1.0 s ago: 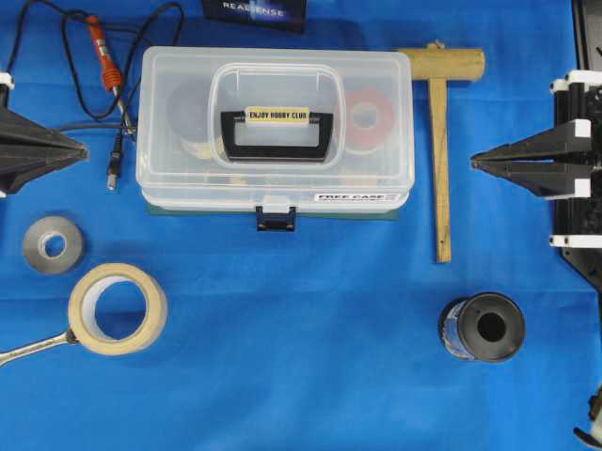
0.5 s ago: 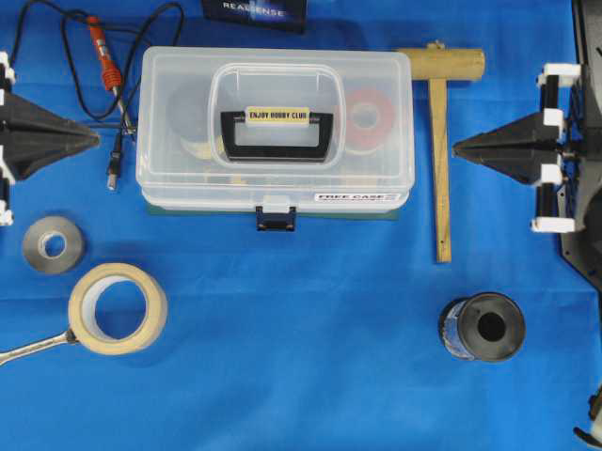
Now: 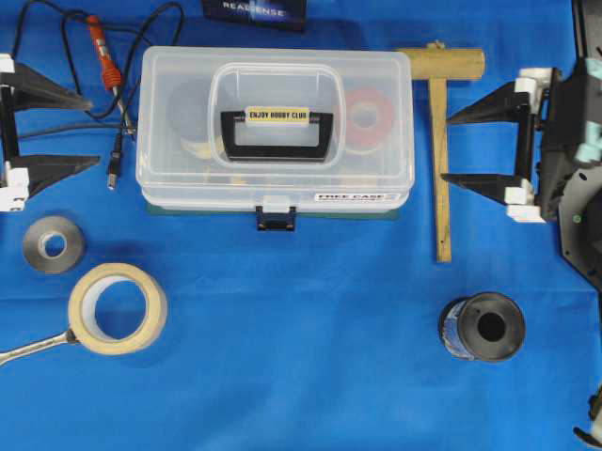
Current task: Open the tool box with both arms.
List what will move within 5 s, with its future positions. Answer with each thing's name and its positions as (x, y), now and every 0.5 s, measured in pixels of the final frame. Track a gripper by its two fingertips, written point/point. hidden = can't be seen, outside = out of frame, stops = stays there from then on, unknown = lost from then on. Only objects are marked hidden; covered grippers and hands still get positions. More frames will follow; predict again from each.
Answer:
clear plastic tool box lid: (275, 125) (275, 125) (275, 125) (276, 120) (276, 111) (276, 102) (277, 81) (276, 52) (276, 23) (277, 12) (278, 5)
robot's left gripper: (89, 102)/(99, 165) (119, 108)/(130, 166) (132, 103)/(144, 162) (130, 98)/(141, 157) (121, 84)/(134, 145) (118, 71)/(134, 133) (110, 35)/(132, 96) outside/(125, 42) outside outside outside
robot's right gripper: (445, 180)/(454, 116) (419, 174)/(432, 116) (406, 171)/(420, 112) (409, 164)/(423, 104) (416, 151)/(432, 89) (418, 133)/(436, 72) (421, 91)/(447, 31) (424, 50)/outside (422, 18)/outside outside outside

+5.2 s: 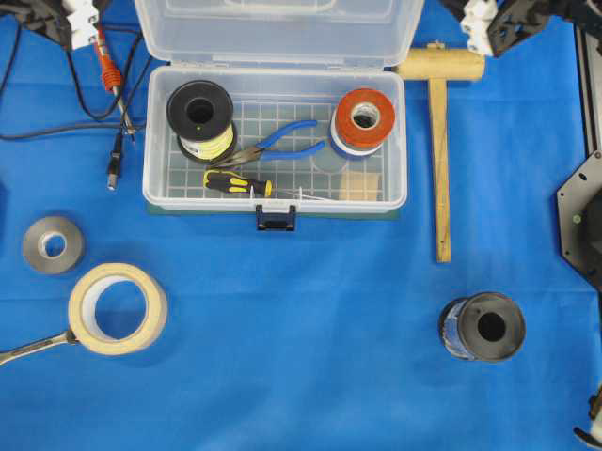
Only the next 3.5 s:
robot's left gripper: outside outside outside/(110, 33) (93, 109)/(97, 175) (80, 127)/(81, 193) (70, 136)/(71, 201) stops
robot's right gripper: outside outside (448, 45)/outside (425, 189)/(433, 123) (459, 192)/(465, 124) (481, 204)/(487, 141) stops

